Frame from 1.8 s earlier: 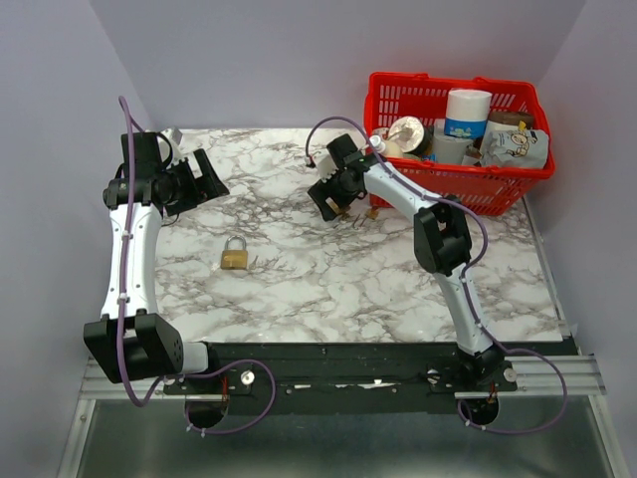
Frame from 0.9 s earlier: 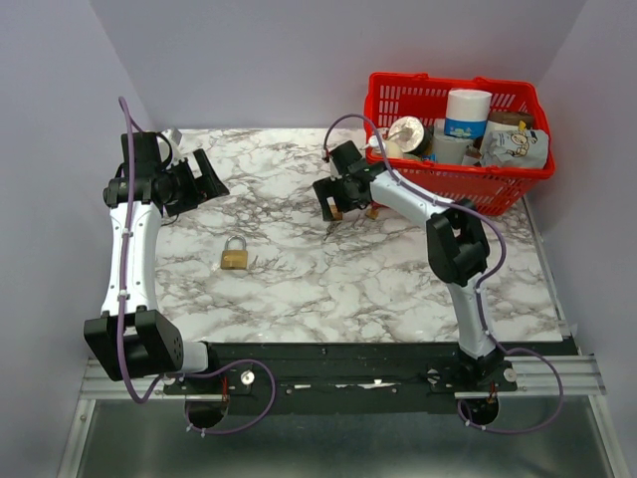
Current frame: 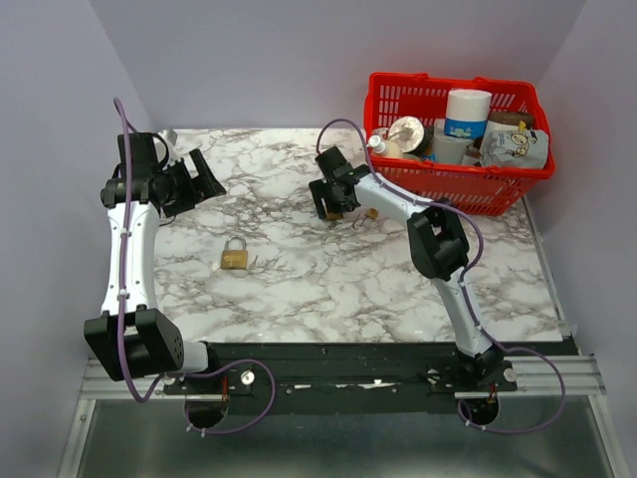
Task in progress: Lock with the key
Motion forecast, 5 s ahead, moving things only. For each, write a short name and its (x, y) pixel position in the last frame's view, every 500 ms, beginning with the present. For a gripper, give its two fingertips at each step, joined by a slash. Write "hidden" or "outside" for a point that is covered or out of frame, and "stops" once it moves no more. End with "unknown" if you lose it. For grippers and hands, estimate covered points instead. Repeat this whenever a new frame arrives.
long-shackle brass padlock: (334, 209) (328, 231) (323, 249) (319, 248) (312, 247) (311, 267) (308, 282) (311, 286) (316, 288) (318, 283) (319, 274)
small silver keys: (356, 220) (328, 246) (338, 265) (337, 266) (342, 268) (347, 284) (348, 296) (348, 300) (348, 303) hidden hidden
robot's left gripper: (196, 203)/(224, 190) (195, 210)/(222, 196) (196, 212)/(223, 198) (194, 207)/(222, 195) (213, 209)/(240, 218) (258, 259)/(264, 296) (292, 260)/(293, 290) (303, 280)/(303, 284) (302, 289)/(302, 289) (308, 281)/(308, 281) (311, 278)/(311, 278)
robot's right gripper: (321, 217)/(343, 211) (322, 240)/(335, 230) (323, 264)/(332, 245) (322, 261)/(330, 247) (320, 264)/(324, 248) (328, 287)/(328, 272) (329, 297)/(327, 282) (327, 300)/(324, 285) (336, 293)/(332, 268) (340, 291)/(335, 266) (338, 291)/(336, 277)

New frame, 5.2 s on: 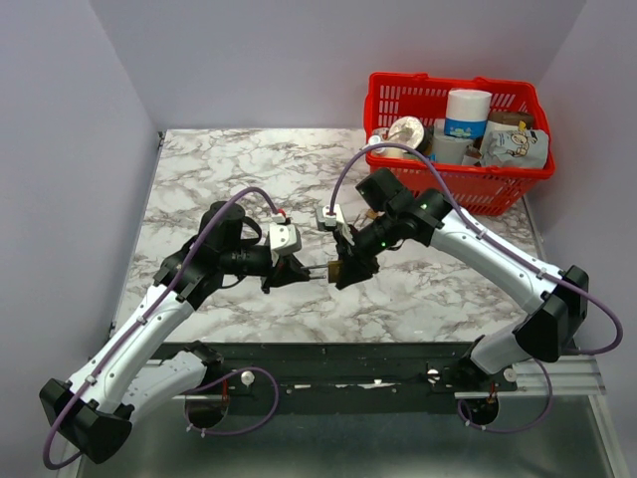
long-shackle brass padlock: (320, 271) (320, 272) (321, 269) (321, 269) (321, 269) (322, 271) (320, 271) (318, 272) (324, 236) (326, 203) (317, 199)
robot's left gripper: (312, 277)/(312, 277) (314, 277)/(314, 278) (306, 267)/(308, 284) (308, 276)/(308, 276) (311, 276)/(311, 276) (316, 279)/(316, 279) (327, 288)/(327, 288) (319, 283)/(319, 283) (314, 230)/(321, 244) (290, 195)/(308, 195) (301, 199)/(318, 189)
robot's right gripper: (337, 285)/(336, 281) (338, 286)/(337, 281) (337, 285)/(336, 280) (334, 283)/(333, 278) (335, 282)/(334, 277) (336, 286)/(335, 281) (340, 294)/(340, 290) (335, 293)/(335, 288) (322, 270)/(323, 265) (326, 224)/(329, 219) (318, 224)/(322, 219)

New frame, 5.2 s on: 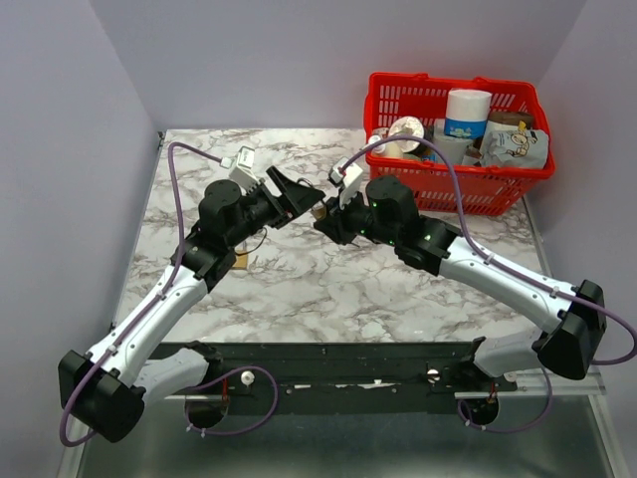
long-shackle brass padlock: (313, 200) (309, 202) (305, 203) (306, 204) (307, 205) (306, 206) (295, 204) (284, 211) (275, 264) (277, 264) (279, 257)
small silver keys: hidden hidden hidden hidden hidden hidden hidden (327, 265) (325, 279) (322, 284) (321, 286)
robot's left gripper: (306, 202)/(322, 192) (310, 201)/(321, 194) (304, 202)/(315, 195) (303, 204)/(313, 197) (304, 204)/(314, 197) (303, 205)/(312, 198) (300, 207)/(309, 198) (280, 205)/(292, 198) (268, 261)/(284, 260) (271, 260)/(287, 260) (273, 252)/(288, 251)
robot's right gripper: (315, 223)/(319, 219) (310, 219)/(315, 216) (303, 228)/(320, 213) (324, 233)/(334, 221) (327, 230)/(328, 228) (327, 231)/(327, 231) (329, 240)/(329, 240) (332, 266)/(332, 266) (330, 281)/(330, 281) (328, 286)/(328, 286) (327, 289)/(327, 289)

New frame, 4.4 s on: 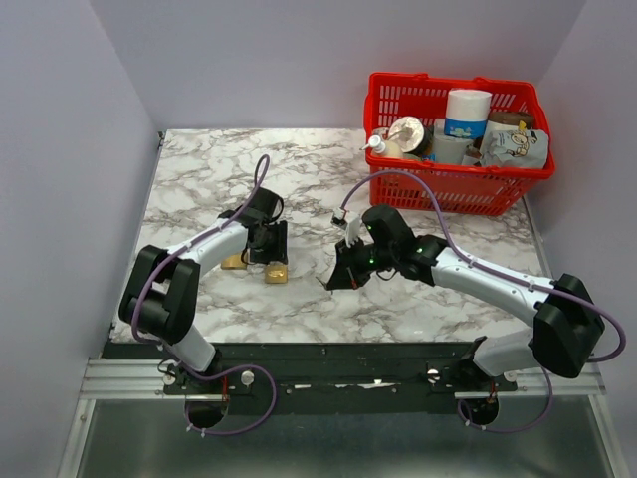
small silver keys: (322, 284) (321, 286) (318, 288) (309, 287) (304, 278) (306, 264) stops
small brass padlock: hidden hidden hidden (371, 214) (371, 214) (371, 214) hidden hidden hidden hidden (336, 249)
robot's left gripper: (271, 262)/(286, 261) (273, 252)/(288, 252) (267, 249)/(296, 248) (248, 202)/(278, 197) (229, 198)/(259, 190) (229, 203)/(258, 193) stops
robot's right gripper: (328, 286)/(328, 286) (327, 288)/(327, 288) (324, 289)/(324, 289) (314, 294)/(314, 294) (300, 271)/(300, 271) (306, 258)/(307, 258) (306, 245)/(324, 242) (338, 235)/(356, 227) (344, 237)/(361, 227) (340, 231)/(357, 221) (339, 236)/(352, 229)

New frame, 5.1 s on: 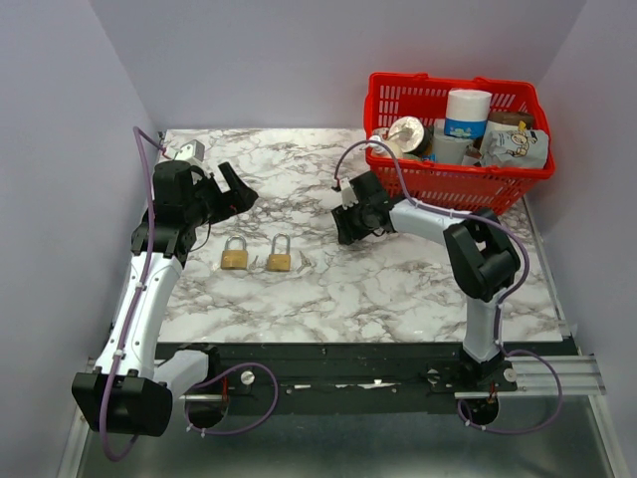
small brass padlock: (336, 249) (353, 261) (362, 270) (360, 270) (359, 271) (353, 223) (353, 202) hidden hidden hidden hidden
robot's left gripper: (227, 204)/(255, 193) (227, 203)/(255, 193) (230, 202)/(258, 193) (230, 197)/(258, 189) (230, 198)/(258, 190) (243, 203)/(270, 205) (305, 215)/(325, 228) (341, 206)/(359, 215) (344, 202)/(355, 207) (344, 208)/(353, 212) (348, 212)/(348, 212)
robot's right gripper: (339, 242)/(351, 236) (357, 282)/(365, 276) (348, 255)/(360, 243) (347, 268)/(359, 254) (354, 263)/(358, 258) (350, 217)/(350, 217) (360, 187)/(360, 187) (358, 187)/(358, 187) (358, 190)/(359, 190) stops

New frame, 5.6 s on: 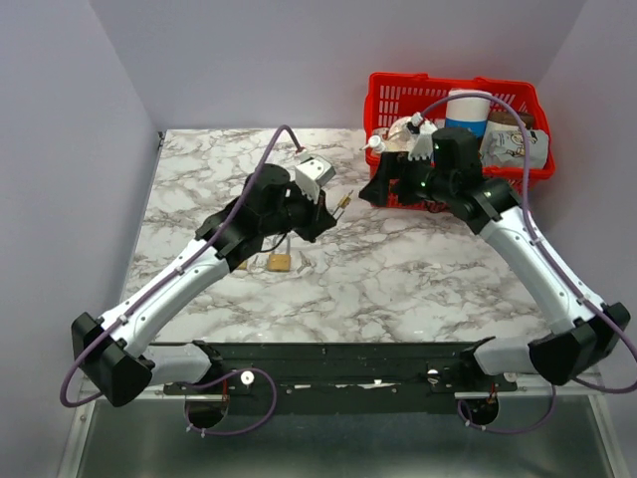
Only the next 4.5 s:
small brass padlock: (341, 206) (339, 249) (347, 268) (349, 266) (348, 266) (350, 265) (345, 261) stops
robot's left gripper: (336, 221)/(336, 221) (330, 256)/(330, 256) (338, 273)/(338, 273) (340, 272)/(340, 272) (340, 270)/(340, 270) (321, 251)/(322, 277) (331, 253)/(332, 272) (337, 263)/(337, 263) (339, 264)/(339, 264) (339, 268)/(339, 268)
robot's right gripper: (361, 194)/(389, 190) (388, 274)/(389, 235) (367, 289)/(362, 259) (357, 278)/(355, 260) (354, 267)/(354, 267) (361, 268)/(361, 268) (357, 264)/(357, 264) stops

